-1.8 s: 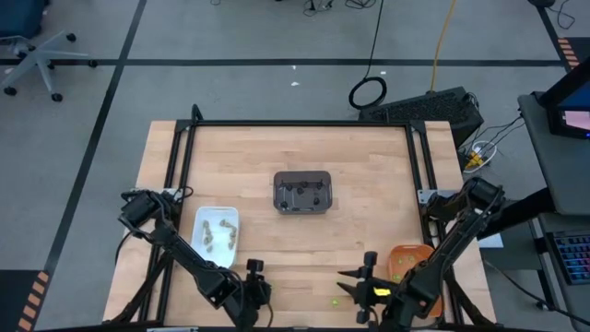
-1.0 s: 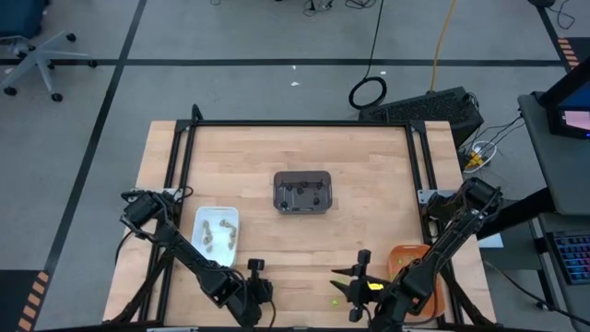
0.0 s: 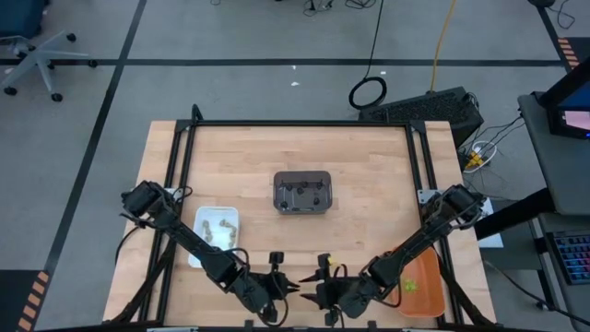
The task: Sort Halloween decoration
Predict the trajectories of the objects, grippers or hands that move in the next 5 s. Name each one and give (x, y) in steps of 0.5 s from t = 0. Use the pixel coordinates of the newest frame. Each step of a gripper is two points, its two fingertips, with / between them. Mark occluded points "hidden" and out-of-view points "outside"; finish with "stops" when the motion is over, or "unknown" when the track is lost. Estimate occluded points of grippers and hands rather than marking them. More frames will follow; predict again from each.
robot's left gripper: (299, 288)/(299, 288) (300, 287)/(300, 287) (301, 285)/(301, 285) (297, 277)/(296, 295) (274, 297)/(273, 317) (257, 302)/(254, 322) (250, 301)/(247, 321) (251, 293)/(250, 307) (254, 292)/(254, 301) (258, 293)/(258, 293) (260, 306)/(260, 306)
robot's right gripper: (300, 294)/(299, 282) (298, 290)/(298, 286) (299, 288)/(299, 288) (306, 285)/(306, 285) (362, 275)/(362, 275) (406, 269)/(407, 268) (405, 270)/(409, 261) (392, 279)/(395, 269) (380, 295)/(380, 284) (372, 305)/(372, 294) (358, 308)/(359, 297)

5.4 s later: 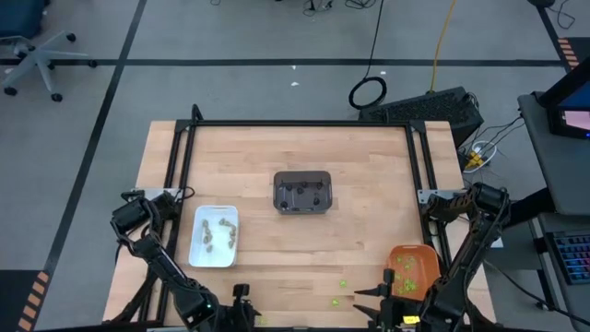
small green decoration: (262, 320) hidden hidden hidden (267, 279) hidden hidden hidden hidden hidden hidden
robot's left gripper: (260, 316)/(259, 328) (266, 314)/(265, 330) (272, 280)/(273, 294) (268, 272)/(269, 286) (263, 270)/(264, 283) (262, 274)/(263, 280) (266, 279)/(266, 279) (282, 271)/(282, 271) (293, 264)/(293, 264) (292, 269)/(292, 269) (292, 269)/(292, 269)
robot's right gripper: (354, 305)/(355, 293) (352, 305)/(353, 294) (349, 300)/(350, 290) (345, 295)/(346, 285) (344, 293)/(345, 283) (344, 293)/(345, 283) (343, 294)/(344, 283) (327, 292)/(329, 282) (301, 280)/(304, 267) (293, 282)/(296, 271) (293, 273)/(293, 272)

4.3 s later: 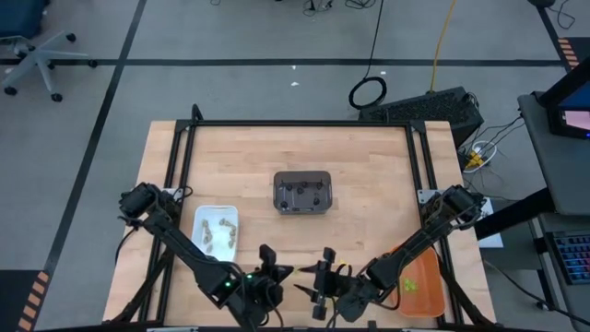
small green decoration: hidden hidden hidden (315, 285) (310, 291) (328, 293) (337, 285) (343, 275) (346, 273) stops
robot's left gripper: (293, 267)/(293, 267) (292, 269)/(292, 269) (291, 273)/(291, 276) (283, 272)/(283, 282) (287, 284)/(285, 295) (293, 288)/(292, 299) (298, 287)/(297, 299) (298, 285)/(297, 296) (301, 279)/(300, 291) (304, 273)/(303, 284) (303, 273)/(303, 284)
robot's right gripper: (295, 284)/(297, 271) (292, 275)/(293, 270) (295, 274)/(295, 274) (312, 283)/(312, 283) (306, 285)/(306, 285) (328, 294)/(328, 294) (327, 288)/(327, 288) (338, 274)/(338, 274) (342, 269)/(342, 269) stops

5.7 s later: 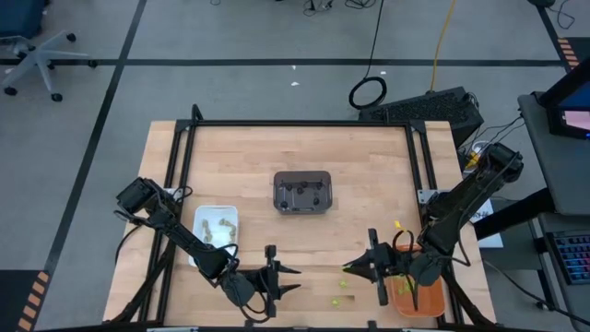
small green decoration: (347, 267) (368, 257) hidden hidden hidden hidden hidden hidden hidden hidden (407, 278)
robot's left gripper: (301, 273)/(301, 284) (302, 272)/(302, 284) (303, 267)/(304, 278) (305, 262)/(306, 273) (308, 263)/(309, 274) (323, 274)/(323, 285) (337, 277)/(337, 288) stops
robot's right gripper: (343, 268)/(343, 268) (364, 260)/(364, 260) (399, 269)/(399, 268) (411, 270)/(411, 270) (411, 274)/(413, 266) (385, 284)/(386, 271) (378, 291)/(377, 278) (378, 290)/(377, 278) (378, 290)/(377, 277) (377, 293)/(376, 280) (362, 296)/(361, 283)

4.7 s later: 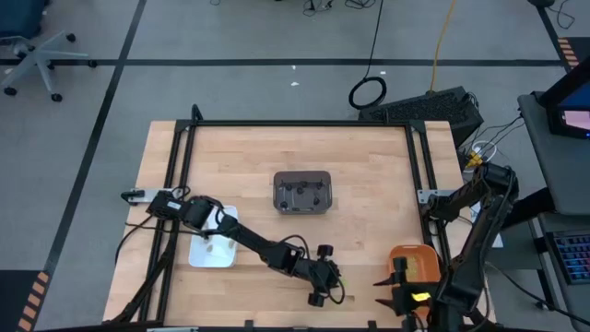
robot's left gripper: (339, 276)/(338, 286) (335, 281)/(334, 291) (331, 290)/(329, 301) (330, 291)/(329, 301) (330, 291)/(328, 302) (329, 293)/(327, 304) (329, 292)/(328, 303) (321, 278)/(321, 288) (322, 277)/(322, 288) (326, 282)/(326, 293) (327, 283)/(327, 294)
robot's right gripper: (375, 299)/(374, 286) (355, 294)/(355, 283) (343, 291)/(342, 278) (344, 289)/(343, 276) (344, 284)/(343, 280) (347, 287)/(347, 287) (341, 288)/(341, 288) (346, 289)/(346, 289) (351, 283)/(351, 283) stops

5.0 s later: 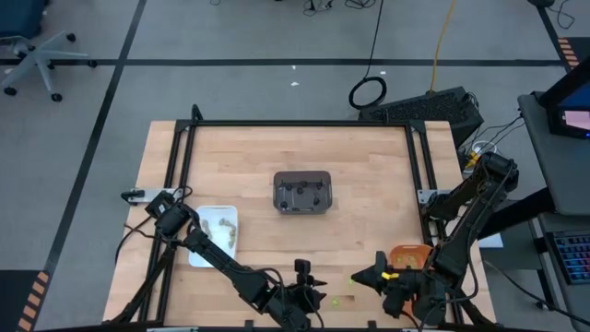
small green decoration: (351, 281) (350, 281) (351, 282) (353, 281) (354, 283) (355, 285) (357, 286) hidden hidden hidden (406, 281)
robot's left gripper: (327, 283)/(327, 294) (326, 284)/(326, 295) (325, 285)/(325, 295) (324, 289)/(323, 300) (323, 290)/(323, 301) (322, 295)/(321, 306) (321, 299)/(321, 310) (324, 303)/(323, 314) stops
robot's right gripper: (352, 279)/(352, 279) (352, 279)/(352, 279) (353, 283)/(353, 283) (353, 283)/(353, 283) (354, 285)/(354, 285) (354, 286)/(354, 286) (368, 290)/(368, 290) (409, 275)/(409, 275) (413, 277)/(413, 277) (419, 278)/(421, 274) (376, 293)/(378, 283)

